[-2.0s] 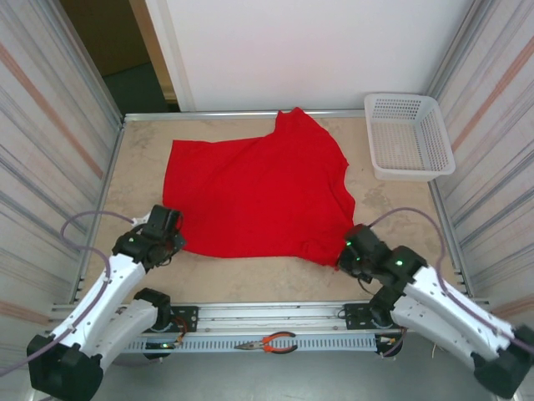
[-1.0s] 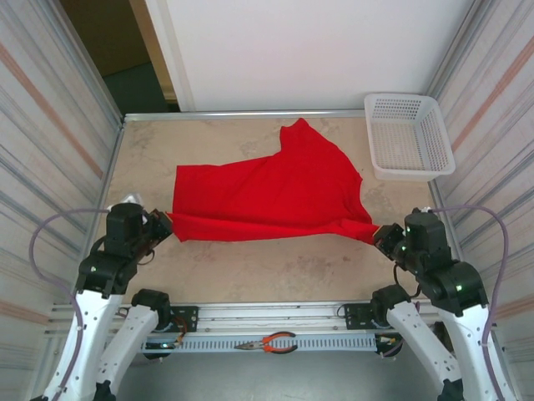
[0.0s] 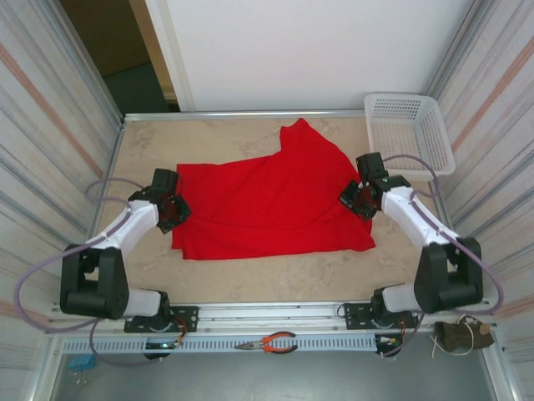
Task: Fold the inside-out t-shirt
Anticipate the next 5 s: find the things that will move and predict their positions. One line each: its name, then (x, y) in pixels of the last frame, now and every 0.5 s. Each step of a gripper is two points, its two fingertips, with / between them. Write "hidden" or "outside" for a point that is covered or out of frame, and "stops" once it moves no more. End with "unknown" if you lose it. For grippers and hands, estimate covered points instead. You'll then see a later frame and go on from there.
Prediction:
robot's left gripper: (181, 218)/(181, 218) (164, 205)/(181, 194) (181, 256)/(191, 250) (184, 250)/(193, 247) (181, 237)/(181, 237) (162, 241)/(173, 233) (194, 252)/(212, 247) (194, 251)/(205, 247) (174, 257)/(184, 251) (187, 262)/(201, 254) (199, 260)/(200, 259)
robot's right gripper: (346, 204)/(346, 204) (345, 185)/(360, 196) (353, 231)/(368, 243) (357, 233)/(360, 237) (371, 230)/(371, 230) (378, 231)/(378, 231) (376, 241)/(376, 241) stops

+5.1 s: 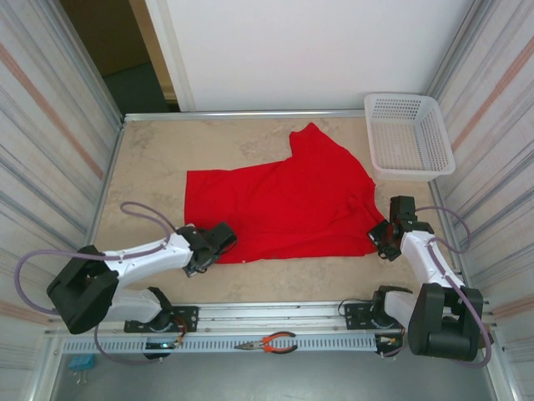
red t-shirt: (284, 206) (283, 209) (282, 213) (282, 215) (282, 215) (282, 215) (283, 214) (282, 212) (281, 216) (282, 225) (282, 226)
robot's left gripper: (199, 260)/(199, 260) (185, 265)/(185, 265) (169, 257)/(187, 246) (169, 195)/(187, 186) (176, 185)/(193, 177) (175, 186)/(192, 178) (186, 181)/(188, 180) (188, 162)/(188, 162) (183, 189)/(183, 189) (178, 210)/(178, 210) (180, 216)/(180, 216)
robot's right gripper: (376, 243)/(376, 243) (376, 246)/(376, 246) (369, 234)/(377, 244) (327, 141)/(345, 150) (309, 129)/(327, 137) (305, 134)/(312, 138) (312, 136)/(312, 136) (321, 117)/(321, 117) (335, 162)/(335, 162) (349, 214)/(351, 215) (340, 202)/(353, 208)

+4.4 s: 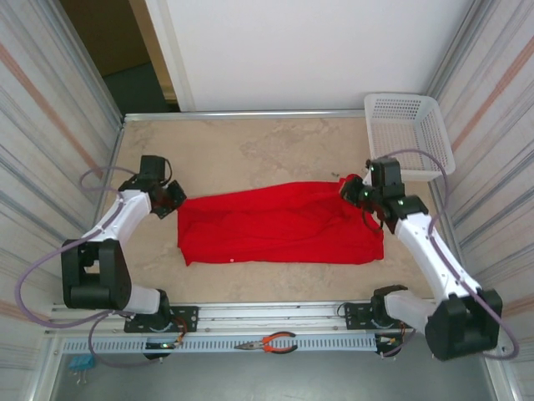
red t-shirt: (282, 225) (282, 226) (283, 227) (288, 229) (294, 231) (294, 231) (289, 229) (285, 228) (286, 227) (286, 225) (270, 227)
robot's left gripper: (179, 202)/(179, 202) (180, 217)/(180, 217) (180, 215)/(180, 215) (181, 212)/(181, 212) (184, 207)/(189, 204) (209, 206)/(222, 200) (205, 222)/(218, 215) (196, 216)/(208, 208) (196, 207)/(208, 200) (217, 221)/(231, 215) (195, 195)/(209, 185)
robot's right gripper: (344, 189)/(344, 189) (348, 215)/(360, 222) (337, 209)/(348, 213) (351, 218)/(351, 218) (366, 223)/(370, 226) (370, 208)/(389, 223) (366, 212)/(384, 233) (346, 211)/(364, 228) (355, 223)/(355, 224) (359, 202)/(359, 203) (308, 191)/(309, 192)

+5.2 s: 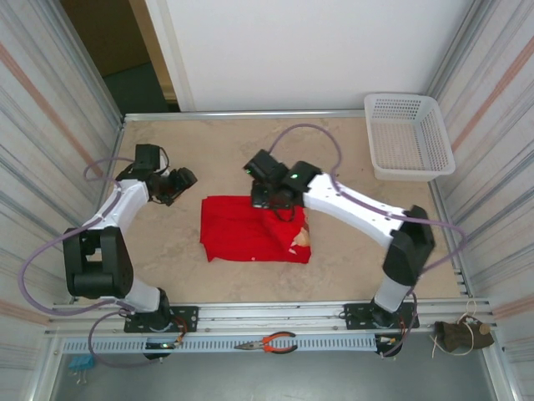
red t-shirt: (257, 229) (238, 231) (238, 231) (254, 223) (268, 218) (272, 218) (272, 218) (272, 218) (272, 213) (271, 205) (272, 209)
robot's left gripper: (182, 194)/(195, 182) (171, 186)/(182, 174) (217, 218)/(232, 210) (221, 243)/(237, 234) (243, 187)/(259, 182) (241, 198)/(257, 198) (254, 214)/(269, 215) (265, 215)/(265, 215) (251, 172)/(251, 172) (229, 168)/(242, 162) (236, 219)/(250, 215)
robot's right gripper: (262, 199)/(263, 199) (201, 209)/(226, 208) (279, 186)/(301, 194) (295, 207)/(295, 207) (299, 248)/(311, 254) (303, 200)/(318, 207) (288, 209)/(299, 214) (298, 204)/(298, 204) (313, 180)/(313, 180) (312, 177)/(321, 183) (276, 226)/(280, 227)

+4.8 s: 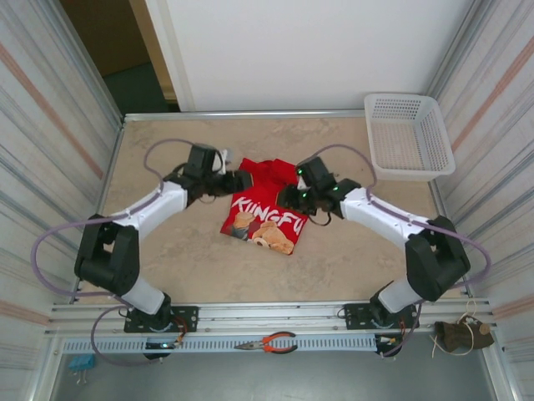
red t-shirt: (270, 205) (274, 215) (275, 219) (275, 219) (277, 215) (277, 214) (276, 214) (276, 214) (276, 215) (277, 212) (275, 146)
robot's left gripper: (237, 186)/(251, 182) (246, 239)/(260, 236) (239, 188)/(255, 184) (238, 192)/(254, 188) (238, 191)/(254, 186) (250, 187)/(263, 183) (241, 177)/(254, 171) (223, 186)/(239, 178) (239, 185)/(254, 177) (254, 179)/(255, 179) (254, 114)/(254, 114)
robot's right gripper: (280, 202)/(287, 204) (292, 233)/(296, 234) (309, 184)/(324, 191) (303, 196)/(303, 196) (295, 160)/(303, 166) (297, 168)/(303, 172) (300, 180)/(306, 184) (309, 167)/(325, 176) (286, 173)/(300, 180) (289, 177)/(289, 178) (299, 118)/(299, 118)

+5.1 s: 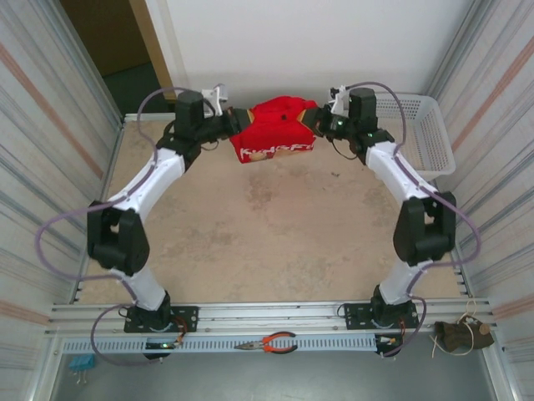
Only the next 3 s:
red t-shirt: (275, 129) (277, 211) (278, 209) (277, 208) (279, 208) (254, 184) (212, 171)
robot's left gripper: (252, 118)/(253, 118) (254, 200)/(255, 200) (253, 194)/(259, 193) (237, 173)/(257, 171) (239, 209)/(259, 205) (257, 199)/(258, 198) (178, 155)/(179, 155)
robot's right gripper: (300, 118)/(300, 118) (303, 204)/(304, 204) (309, 197)/(316, 201) (301, 180)/(307, 182) (305, 205)/(309, 207) (305, 202)/(310, 205) (336, 172)/(353, 183)

